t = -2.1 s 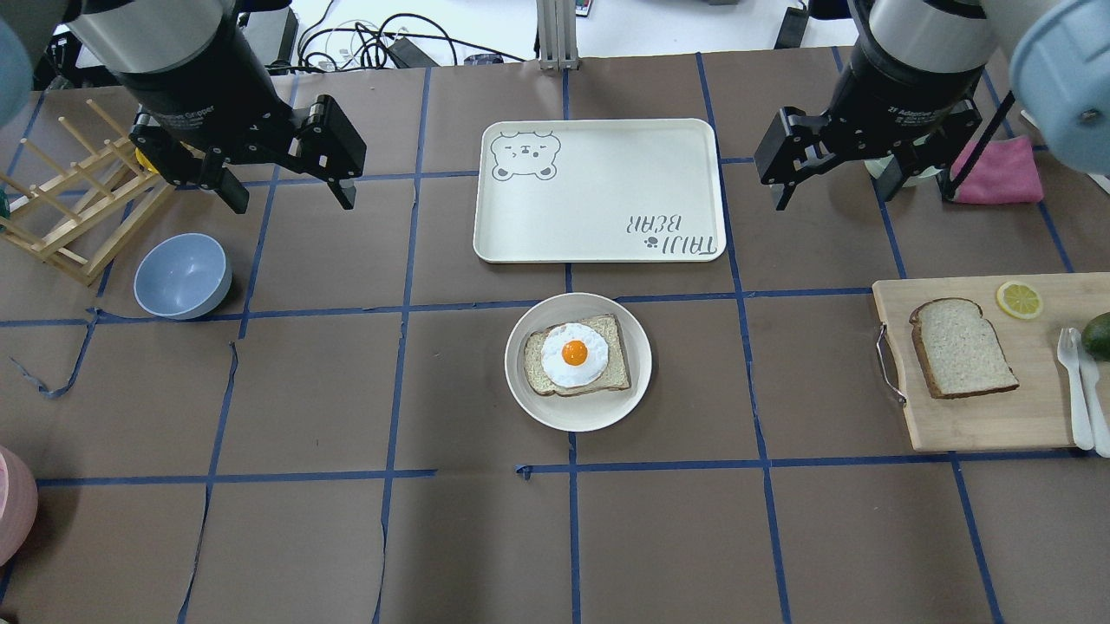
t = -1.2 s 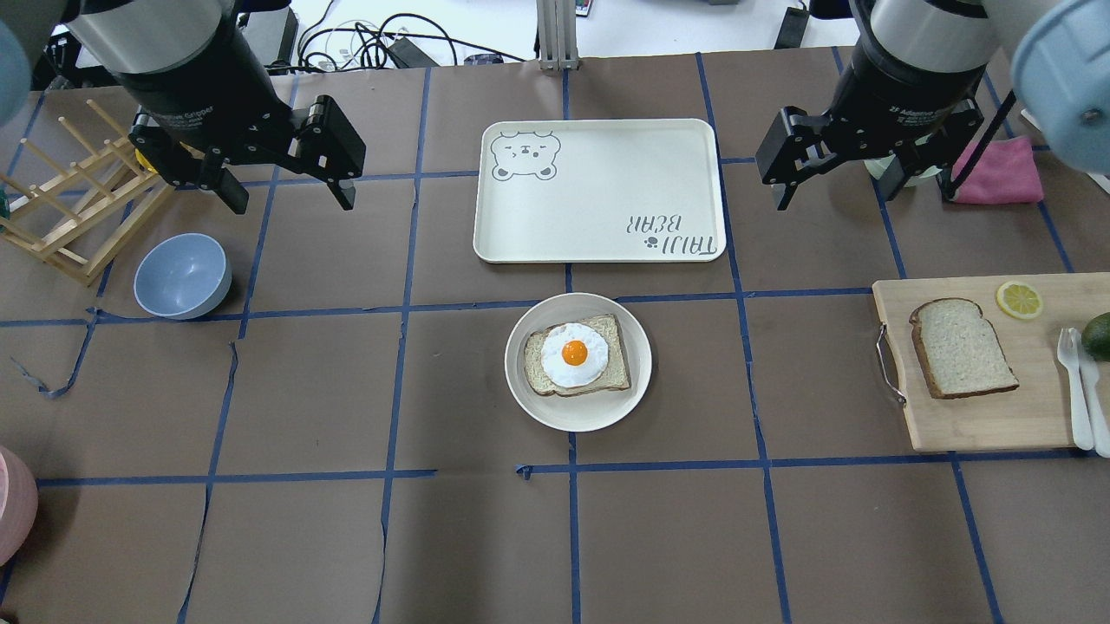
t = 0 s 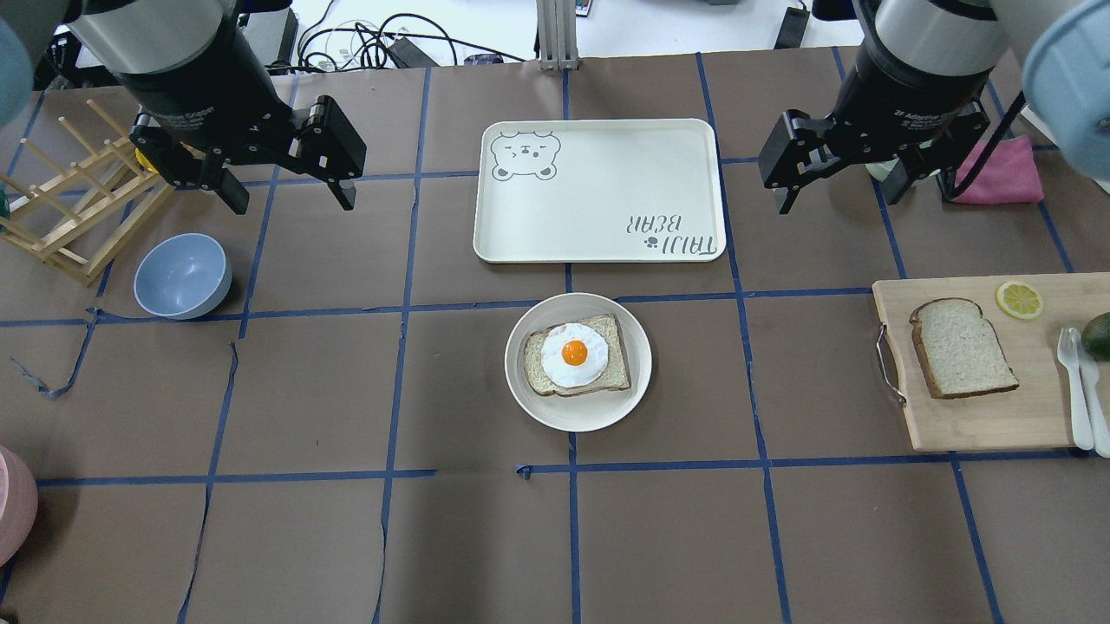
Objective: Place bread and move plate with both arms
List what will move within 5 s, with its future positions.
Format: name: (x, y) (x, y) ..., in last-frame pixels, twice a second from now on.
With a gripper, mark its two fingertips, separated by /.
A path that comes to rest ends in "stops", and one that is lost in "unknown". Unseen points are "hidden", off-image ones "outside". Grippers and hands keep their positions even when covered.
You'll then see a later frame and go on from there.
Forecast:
robot's left gripper: (250, 208)/(348, 203) (249, 208)/(348, 203) (249, 208)/(348, 203) (249, 205)/(347, 200) (260, 211)/(356, 203) (312, 264)/(398, 254) (400, 333)/(473, 321) (440, 374)/(508, 362) (431, 348)/(499, 340) (377, 283)/(454, 273) (356, 239)/(448, 228)
robot's right gripper: (784, 204)/(883, 196) (784, 207)/(881, 199) (786, 212)/(884, 204) (784, 208)/(881, 200) (786, 204)/(880, 198) (804, 217)/(896, 215) (872, 240)/(948, 248) (896, 275)/(949, 280) (900, 307)/(943, 312) (909, 316)/(952, 320) (910, 322)/(946, 326)

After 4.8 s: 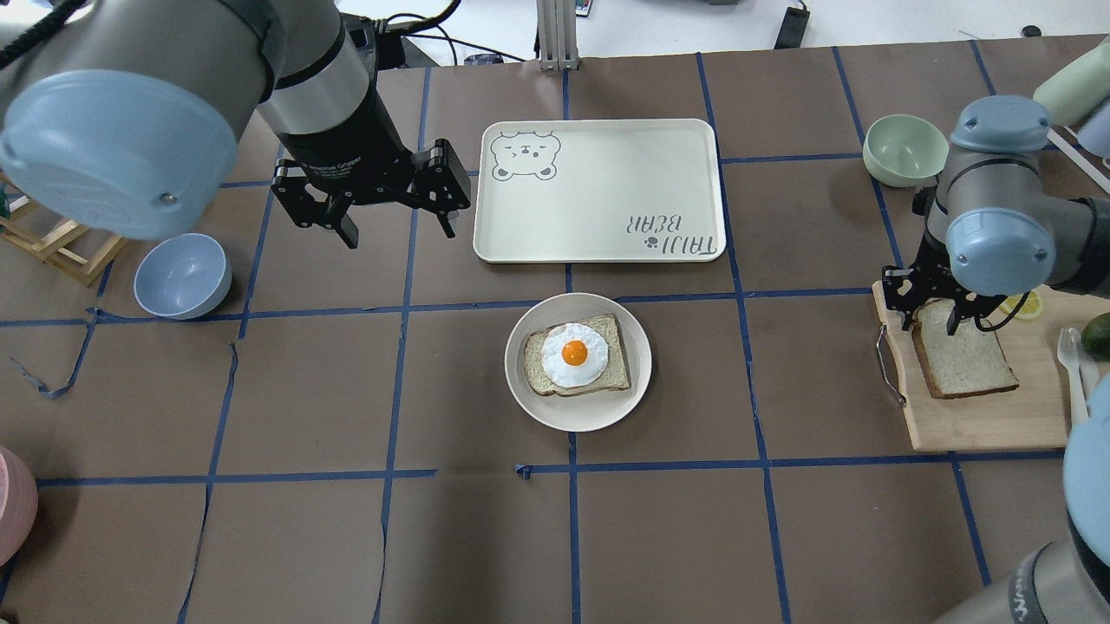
plain bread slice: (963, 348) (967, 351) (964, 354) (840, 341) (716, 328) (649, 329) (625, 341) (601, 353) (590, 359) stops
robot's left gripper: (360, 243)/(448, 232) (339, 233)/(434, 223) (271, 208)/(365, 196) (263, 211)/(358, 198) (264, 212)/(358, 198) (263, 212)/(357, 198) (263, 212)/(357, 198) (263, 213)/(357, 199) (275, 230)/(366, 218) (316, 292)/(396, 282) (379, 344)/(445, 336)
robot's right gripper: (908, 320)/(950, 325) (923, 325)/(931, 326) (936, 326)/(942, 326) (913, 272)/(918, 272) (727, 268)/(732, 269) (599, 300)/(603, 302) (574, 311)/(578, 313) (568, 316)/(572, 318) (551, 315)/(561, 321) (576, 243)/(639, 263) (654, 215)/(735, 222)

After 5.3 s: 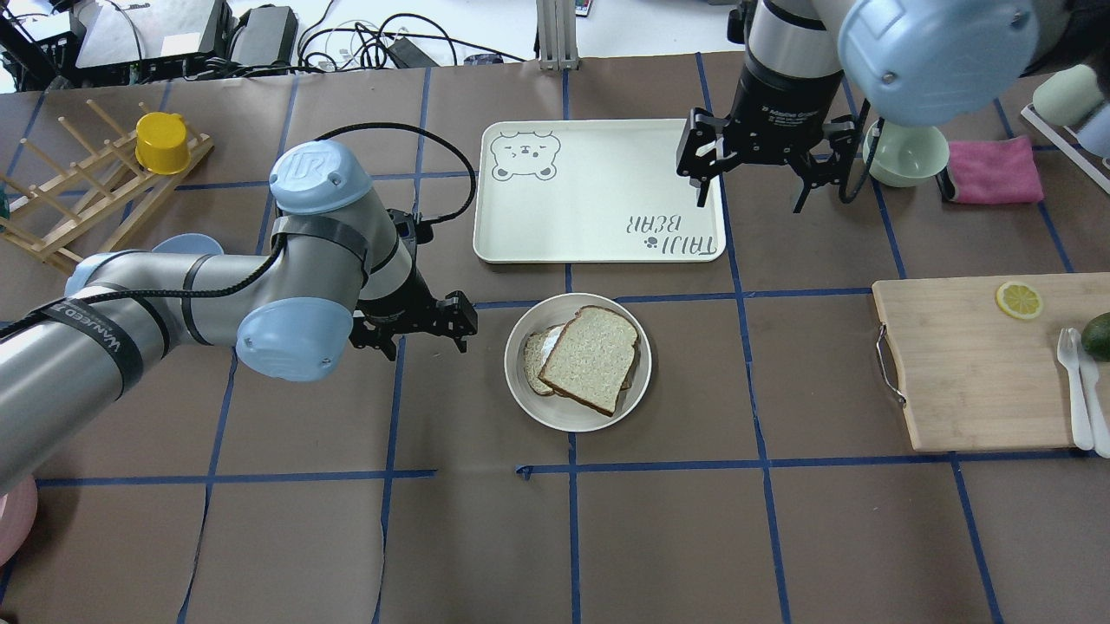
plain bread slice: (590, 359) (590, 359) (588, 359) (586, 355) (584, 334) (578, 278) (582, 228) (587, 182) (600, 185) stops
round white plate: (578, 362) (578, 362) (577, 362) (575, 359) (569, 338) (559, 282) (566, 232) (573, 186) (586, 191) stops
bread slice with fried egg: (576, 355) (576, 355) (575, 355) (573, 352) (568, 333) (557, 278) (564, 228) (572, 182) (584, 187) stops
robot's left gripper: (398, 354)/(463, 346) (459, 367)/(522, 356) (469, 373)/(527, 363) (492, 373)/(511, 370) (503, 346)/(507, 345) (491, 286)/(494, 285) (494, 214)/(496, 213) (514, 192)/(516, 191) (522, 197)/(526, 195) (493, 198)/(534, 186) (420, 227)/(495, 208)
robot's right gripper: (703, 200)/(789, 206) (747, 188)/(838, 191) (753, 185)/(844, 178) (755, 184)/(846, 175) (759, 177)/(853, 169) stops

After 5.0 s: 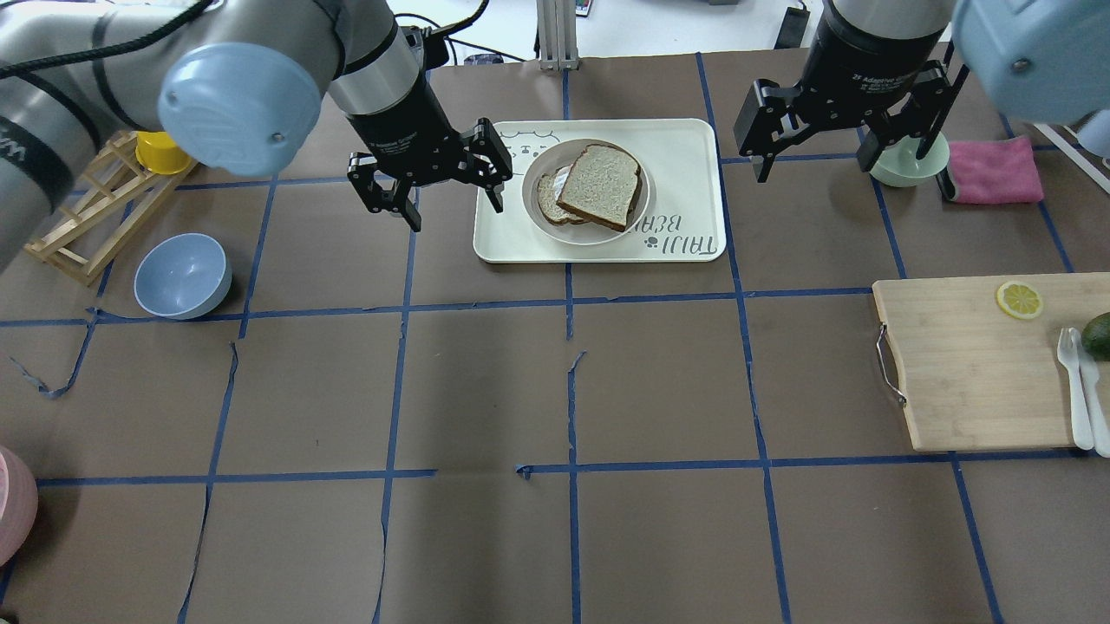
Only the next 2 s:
robot's left gripper: (423, 226)/(497, 207) (363, 249)/(454, 230) (310, 238)/(406, 225) (259, 202)/(353, 195) (254, 198)/(348, 192)

